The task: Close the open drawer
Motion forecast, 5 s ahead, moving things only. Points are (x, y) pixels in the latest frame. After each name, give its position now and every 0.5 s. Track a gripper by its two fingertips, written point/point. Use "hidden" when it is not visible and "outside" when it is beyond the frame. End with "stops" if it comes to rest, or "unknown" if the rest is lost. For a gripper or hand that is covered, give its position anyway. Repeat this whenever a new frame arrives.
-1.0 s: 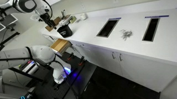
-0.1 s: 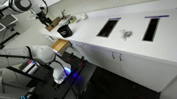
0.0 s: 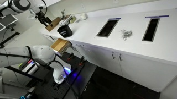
gripper: (52, 26)/(47, 26) (47, 25)/(42, 28) (45, 30)/(39, 33) (44, 32)/(38, 35) (43, 33)/(38, 37) (43, 39)/(39, 43) (44, 42)/(42, 46) (44, 46)/(44, 49) (46, 50)/(47, 53) (47, 51)/(48, 52) (50, 51)/(50, 52)

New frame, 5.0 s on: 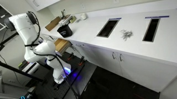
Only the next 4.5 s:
wooden drawer with white front: (61, 46) (61, 46) (61, 46) (62, 45) (63, 44) (64, 43) (65, 42) stops
gripper: (50, 51)/(50, 52) (51, 53)/(51, 53) (54, 52)/(54, 52) (55, 50)/(55, 50) (59, 47)/(59, 47) (62, 44)/(62, 44) (64, 42)/(64, 42) (65, 41)/(65, 41) (60, 43)/(60, 43) (55, 40)/(55, 40)

